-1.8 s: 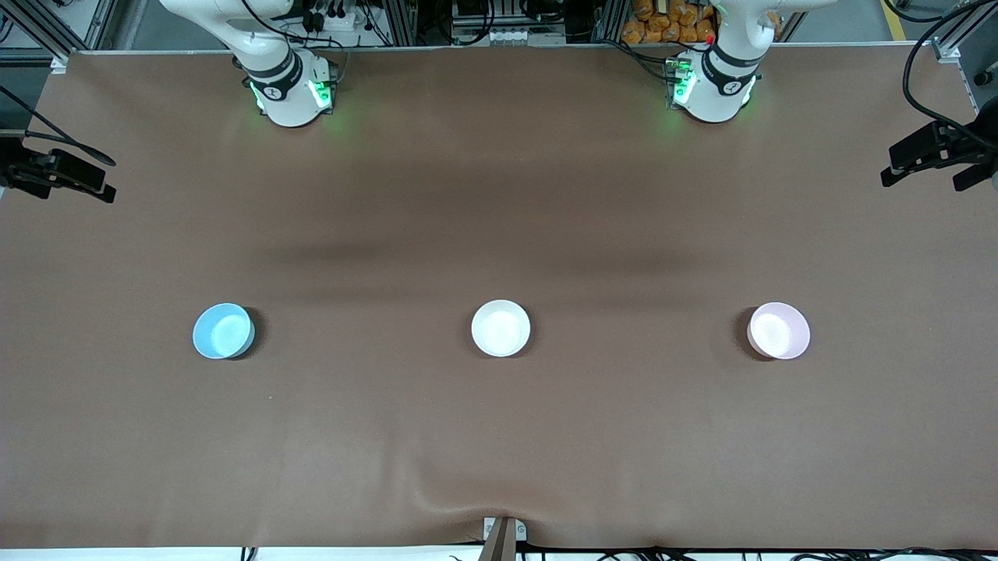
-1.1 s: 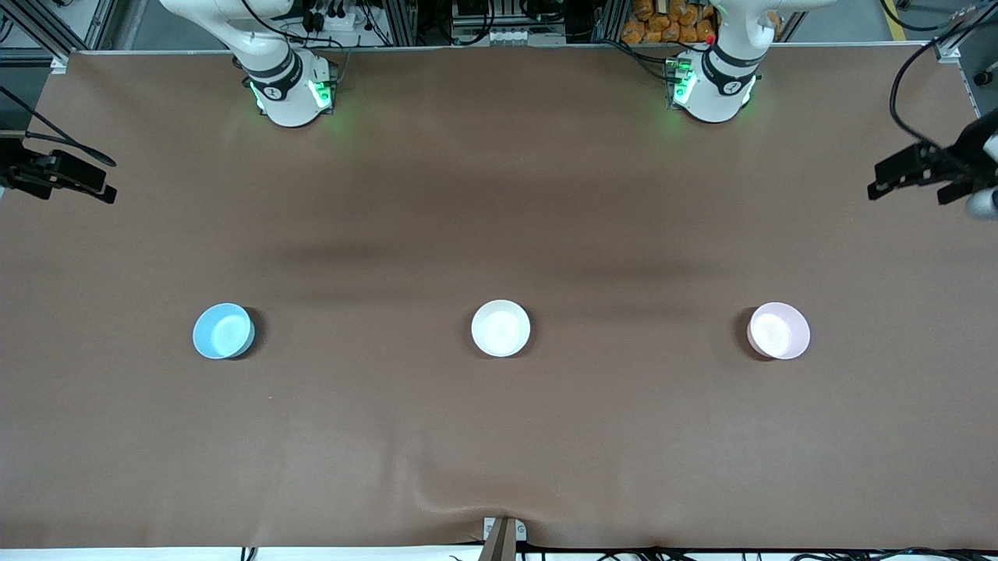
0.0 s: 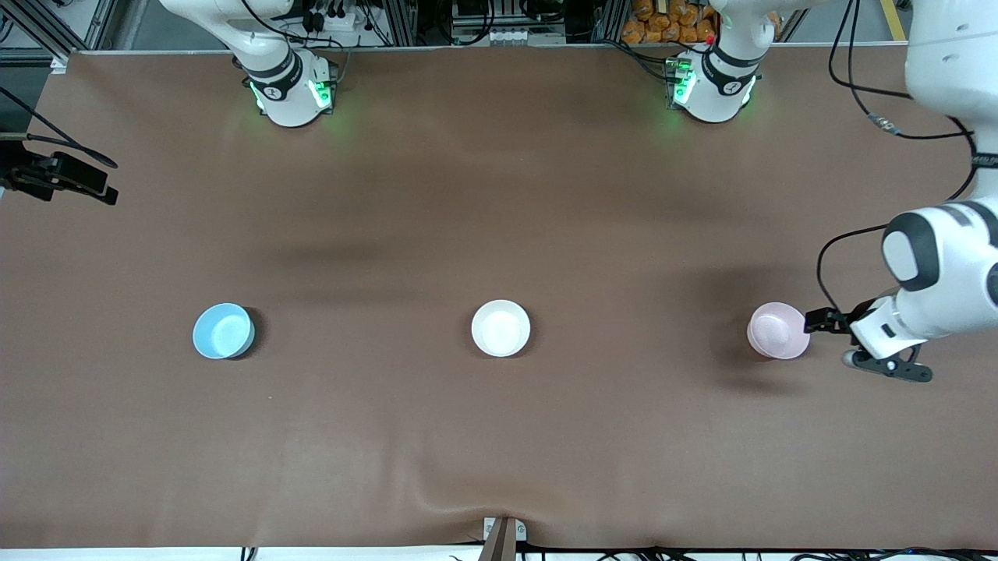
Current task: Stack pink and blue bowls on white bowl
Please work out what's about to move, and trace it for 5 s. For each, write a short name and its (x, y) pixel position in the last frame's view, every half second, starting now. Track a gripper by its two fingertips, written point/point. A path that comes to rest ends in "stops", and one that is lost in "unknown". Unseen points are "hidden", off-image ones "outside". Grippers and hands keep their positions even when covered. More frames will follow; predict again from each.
pink bowl: (778, 330) (778, 330) (778, 331) (760, 344) (690, 356) (605, 354) (525, 337) (508, 339) (496, 333) (498, 329) (499, 326)
robot's left gripper: (807, 330)/(851, 340) (797, 341)/(826, 349) (802, 346)/(810, 348) (792, 352)/(793, 352) (731, 365)/(732, 365) (632, 357)/(633, 357) (552, 335)/(553, 335) (535, 337)/(536, 337) (522, 334)/(523, 334) (522, 326)/(523, 326) (525, 322)/(526, 322)
robot's right gripper: (59, 200)/(117, 203) (60, 201)/(118, 204) (62, 201)/(120, 204) (67, 203)/(124, 206) (85, 216)/(140, 219) (102, 240)/(155, 243) (106, 242)/(158, 244) (105, 271)/(157, 275) (127, 283)/(173, 290) (134, 293)/(169, 300) (172, 301)/(206, 308)

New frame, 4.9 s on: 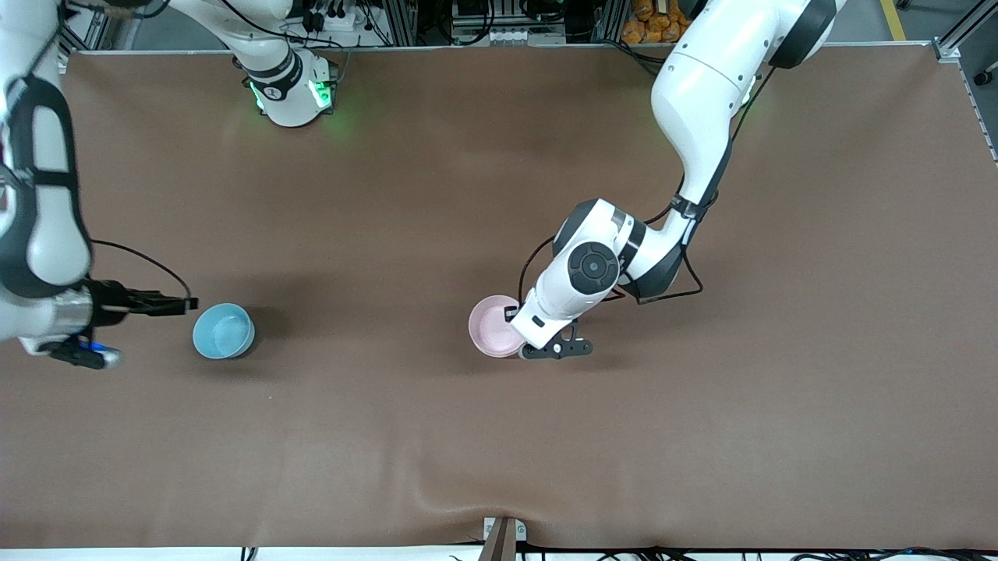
blue bowl: (223, 330) (223, 330) (223, 330) (223, 330) (225, 325) (275, 325) (343, 329) (399, 326) (450, 320) (485, 320) (495, 324)
robot's left gripper: (525, 323)/(526, 323) (525, 322)/(526, 322) (525, 322)/(528, 322) (511, 328)/(541, 326) (578, 344)/(626, 336) (707, 329)/(761, 315) (794, 265)/(852, 248) (837, 234)/(898, 222) (857, 230)/(919, 218) stops
robot's right gripper: (160, 298)/(196, 305) (173, 320)/(210, 317) (175, 330)/(213, 325) (195, 327)/(217, 324) (206, 327)/(207, 327) (227, 352)/(228, 351) (319, 347)/(319, 346) (383, 334)/(384, 334) (453, 309)/(455, 309) (460, 314)/(461, 315) (474, 315)/(475, 316)

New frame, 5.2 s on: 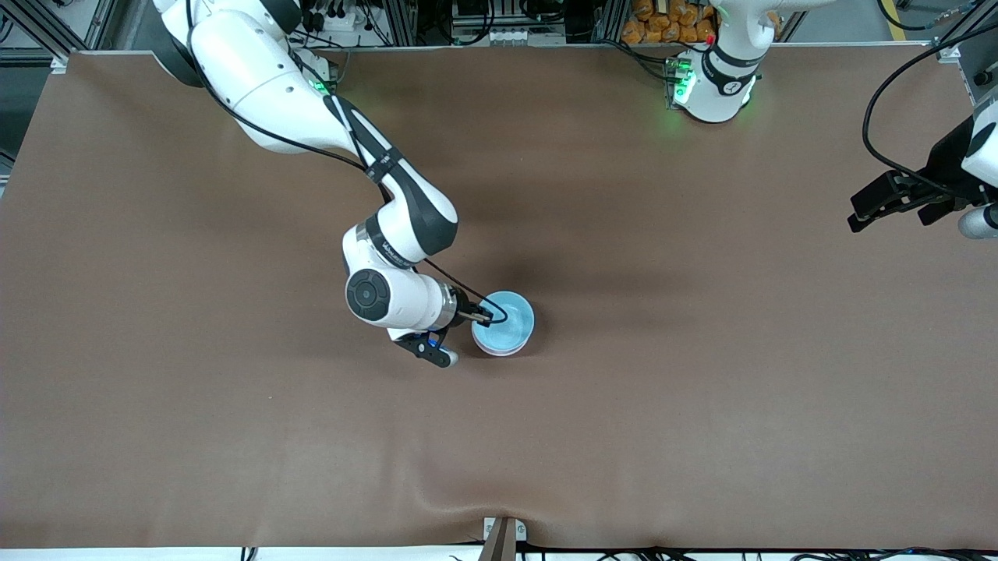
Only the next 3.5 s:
robot's right gripper: (482, 312)/(483, 312) (477, 315)/(478, 315) (474, 314)/(475, 315) (456, 310)/(483, 324) (375, 314)/(417, 327) (224, 310)/(271, 311) (89, 262)/(143, 255) (52, 219)/(110, 212)

